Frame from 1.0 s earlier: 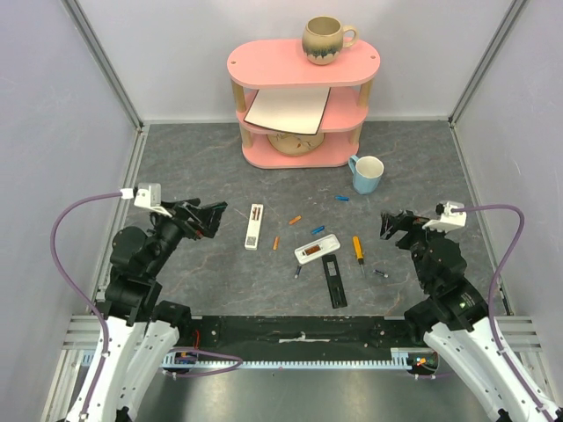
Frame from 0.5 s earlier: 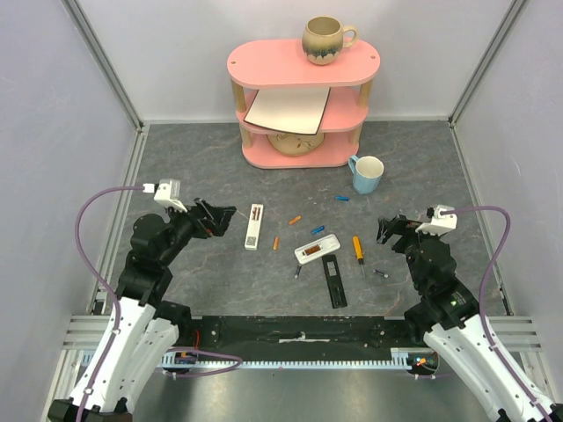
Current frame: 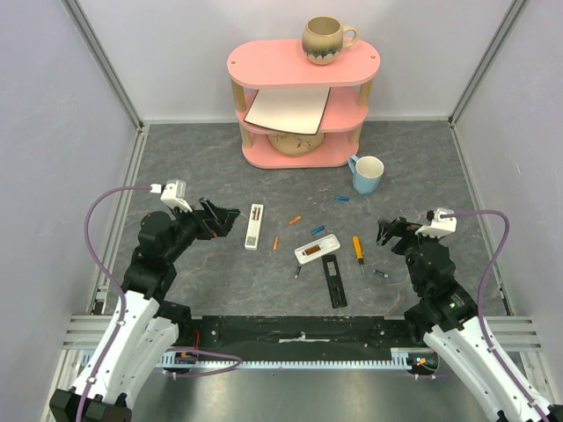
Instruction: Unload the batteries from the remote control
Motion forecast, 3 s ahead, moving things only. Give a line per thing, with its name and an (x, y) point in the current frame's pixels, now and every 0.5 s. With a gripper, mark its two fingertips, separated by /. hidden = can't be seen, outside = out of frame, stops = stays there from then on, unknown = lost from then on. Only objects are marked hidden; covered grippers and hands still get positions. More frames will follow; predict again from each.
robot's left gripper: (215, 211)/(237, 210) (215, 211)/(237, 210) (219, 223)/(240, 219) (208, 233)/(230, 225) (203, 230)/(226, 223) (205, 208)/(230, 207) (202, 204)/(228, 204)
robot's right gripper: (381, 219)/(411, 225) (381, 219)/(410, 225) (377, 222)/(406, 229) (373, 225)/(402, 232) (370, 226)/(398, 232) (369, 225)/(397, 231) (368, 221)/(398, 226)

